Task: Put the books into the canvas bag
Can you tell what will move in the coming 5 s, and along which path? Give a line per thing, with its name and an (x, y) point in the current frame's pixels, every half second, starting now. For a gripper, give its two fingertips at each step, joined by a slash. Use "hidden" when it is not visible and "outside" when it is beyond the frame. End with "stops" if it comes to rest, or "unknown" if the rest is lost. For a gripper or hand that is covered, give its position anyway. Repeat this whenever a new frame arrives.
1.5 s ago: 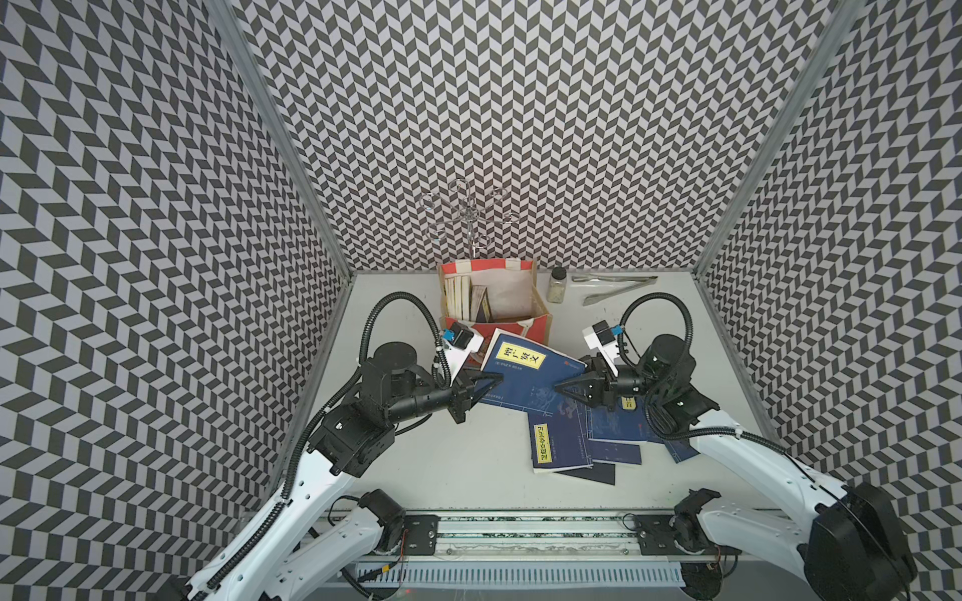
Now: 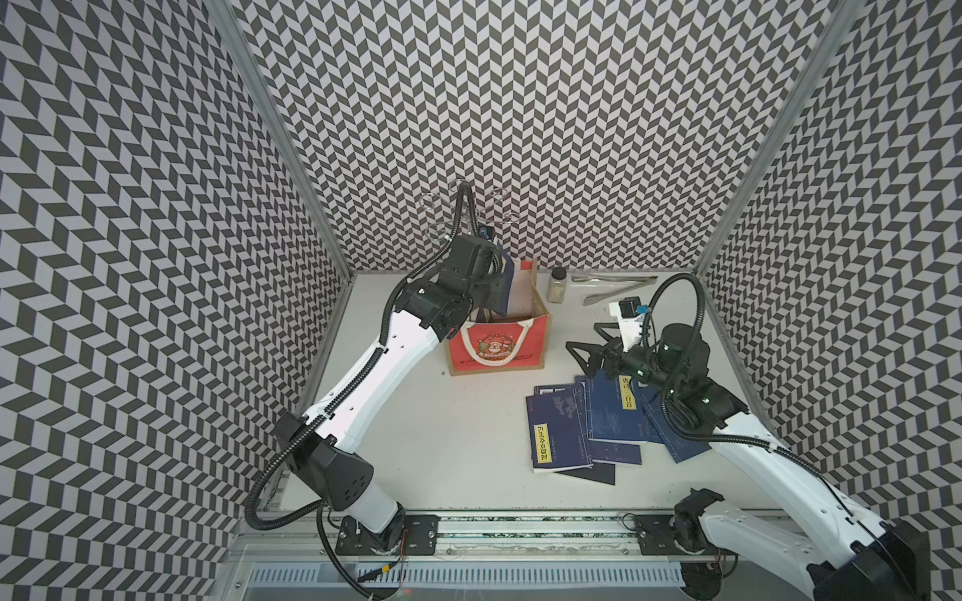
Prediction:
blue book with yellow label: (501, 282) hidden hidden hidden hidden (491, 305) stops
robot's left gripper: (489, 279)/(491, 279) (490, 300)/(492, 300) (492, 306)/(494, 307) (481, 303)/(489, 304) (468, 285)/(493, 286) (473, 323)/(510, 333) (498, 396)/(525, 406) (506, 419)/(532, 424) (517, 427)/(541, 432) (521, 426)/(544, 432) (526, 427)/(548, 432)
robot's right gripper: (568, 343)/(595, 326) (567, 343)/(593, 326) (566, 344)/(592, 327) (565, 346)/(591, 328) (565, 346)/(590, 329) (560, 366)/(586, 354) (554, 402)/(580, 393) (554, 413)/(580, 405) (551, 414)/(578, 406) (547, 411)/(574, 403) (553, 420)/(579, 412)

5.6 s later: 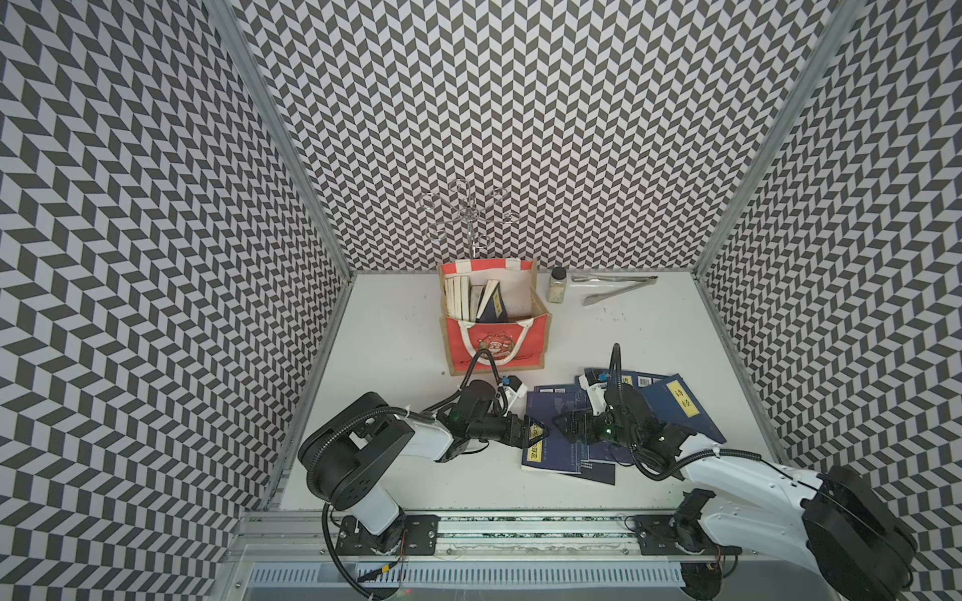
blue book with yellow label: (553, 433) (558, 436) (555, 439) (543, 434) (540, 420) (538, 406) (527, 374) (515, 343) (504, 311) (491, 268) (494, 270)
robot's left gripper: (529, 428)/(550, 434) (534, 432)/(551, 437) (530, 430)/(550, 436) (499, 360)/(529, 373) (496, 367)/(518, 398) (502, 381)/(517, 415) (504, 383)/(517, 409) (498, 372)/(499, 372) (480, 307)/(482, 307) (467, 264)/(468, 264) (476, 267)/(477, 267)
robot's right gripper: (552, 422)/(580, 417) (555, 428)/(573, 425) (566, 428)/(568, 428) (551, 424)/(551, 421) (542, 410)/(540, 406) (541, 396)/(540, 392) (539, 388)/(538, 385) (540, 384)/(537, 365) (550, 359)/(564, 327) (562, 351)/(585, 324) (564, 355)/(588, 328)

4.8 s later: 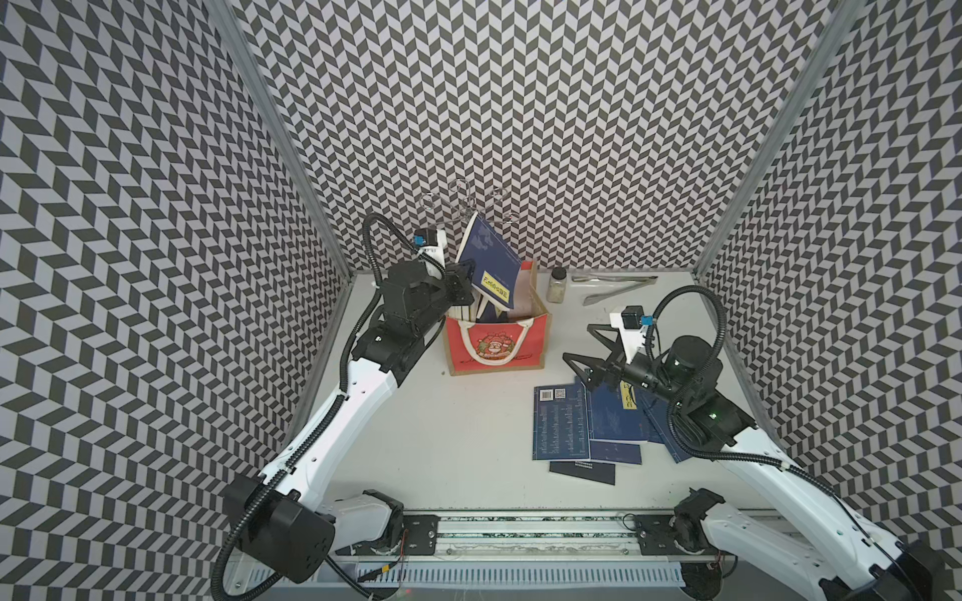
blue book with yellow label: (490, 263) (501, 279) (501, 288) (511, 291) hidden hidden (495, 305) stops
robot's left gripper: (470, 262)/(471, 261) (484, 279)/(485, 279) (488, 292)/(490, 292) (503, 292)/(505, 292) (492, 294)/(507, 294) (480, 282)/(514, 282) (508, 360)/(538, 374) (511, 422)/(536, 432) (521, 424)/(545, 429) (529, 424)/(550, 427) (530, 421)/(548, 423)
robot's right gripper: (564, 354)/(588, 328) (564, 355)/(587, 329) (563, 356)/(586, 330) (563, 356)/(586, 330) (563, 356)/(586, 330) (558, 356)/(583, 335) (560, 392)/(586, 386) (565, 412)/(593, 411) (560, 433)/(587, 430) (553, 430)/(581, 428) (554, 419)/(579, 417)

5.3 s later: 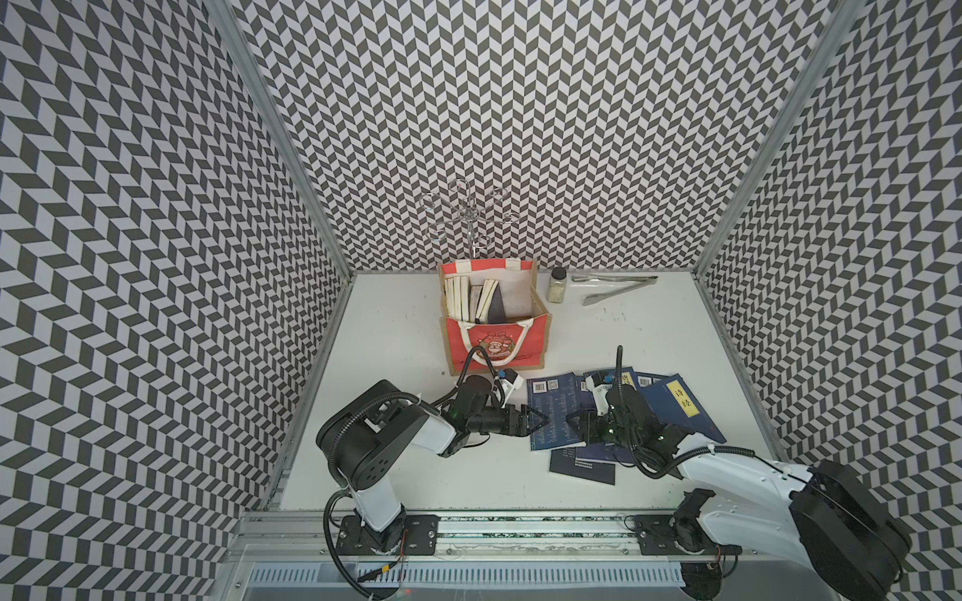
blue book with QR codes: (556, 412) (553, 413) (552, 427) (544, 442) (540, 446) (541, 433) (538, 438) (533, 441) (529, 410) (522, 331) (509, 268)
robot's left gripper: (531, 420)/(549, 422) (528, 421)/(548, 423) (511, 408)/(530, 412) (509, 406)/(526, 409) (507, 400)/(525, 405) (494, 397)/(517, 405) (507, 402)/(515, 407) (514, 404)/(519, 408) (515, 390)/(516, 391) (508, 299)/(510, 300) (491, 247)/(492, 247)
robot's right gripper: (566, 420)/(579, 418) (572, 422)/(574, 422) (573, 434)/(574, 433) (564, 446)/(565, 444) (564, 449)/(565, 448) (567, 432)/(567, 430) (559, 441)/(560, 440) (559, 439)/(559, 437) (554, 426)/(560, 409) (572, 382)/(595, 367) (574, 377)/(599, 363)

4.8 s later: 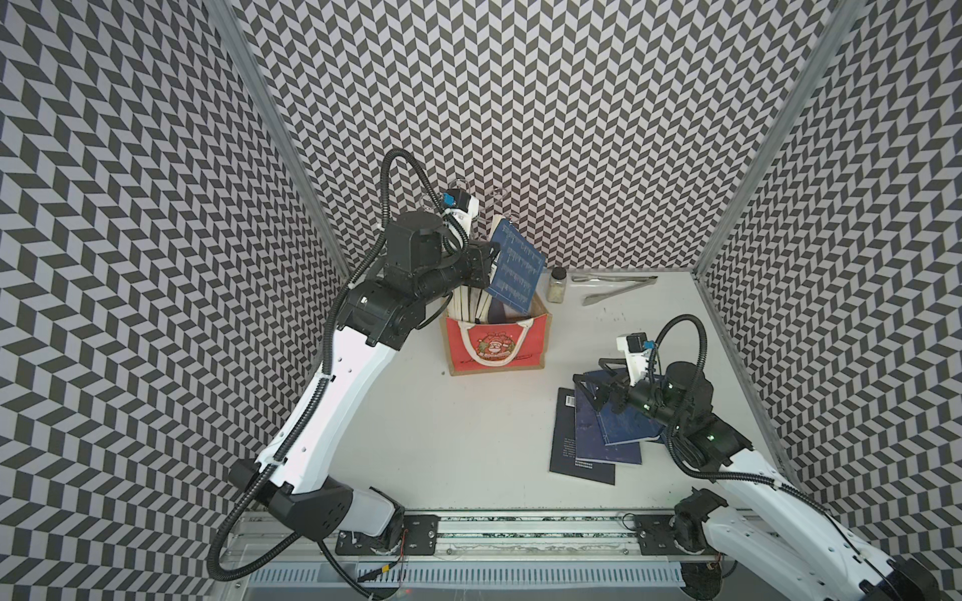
blue book with QR codes: (514, 266) (502, 272) (505, 288) (510, 297) hidden hidden (511, 302) stops
blue book with yellow label: (621, 404) (621, 404) (621, 404) (621, 404) (621, 404) (621, 404) (621, 404) (621, 404) (616, 404) (605, 405) (599, 406)
robot's left gripper: (495, 246)/(497, 247) (489, 252)/(491, 252) (497, 273)/(498, 273) (507, 284)/(508, 284) (508, 295)/(510, 295) (503, 291)/(517, 291) (490, 264)/(524, 264) (538, 370)/(567, 388) (556, 413)/(581, 422) stops
robot's right gripper: (574, 377)/(599, 362) (575, 377)/(599, 362) (575, 377)/(599, 362) (575, 377)/(599, 362) (575, 378)/(599, 363) (575, 377)/(599, 363) (614, 367)/(643, 377) (623, 390)/(653, 408) (613, 393)/(639, 409) (597, 404)/(623, 414) (595, 405)/(620, 413)

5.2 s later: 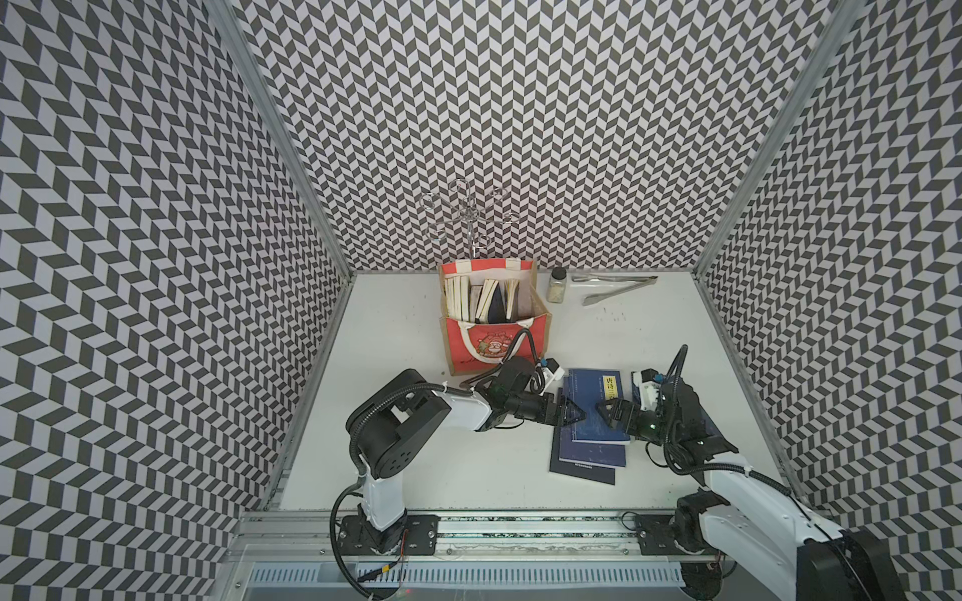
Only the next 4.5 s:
blue book with yellow label: (598, 406) (595, 406) (594, 404) (592, 402) (591, 400) (586, 403) (584, 405) stops
robot's left gripper: (563, 413)/(586, 417) (561, 399)/(585, 406) (561, 408)/(585, 413) (562, 409)/(585, 414) (562, 409)/(586, 414) (562, 411)/(583, 413) (551, 409)/(572, 410) stops
robot's right gripper: (595, 406)/(620, 413) (593, 406)/(618, 413) (593, 407)/(618, 412) (597, 407)/(618, 410) (595, 405)/(609, 406) (592, 403)/(611, 403) (596, 401)/(622, 405) (587, 401)/(611, 404) (577, 402)/(599, 403) (578, 409)/(599, 410)

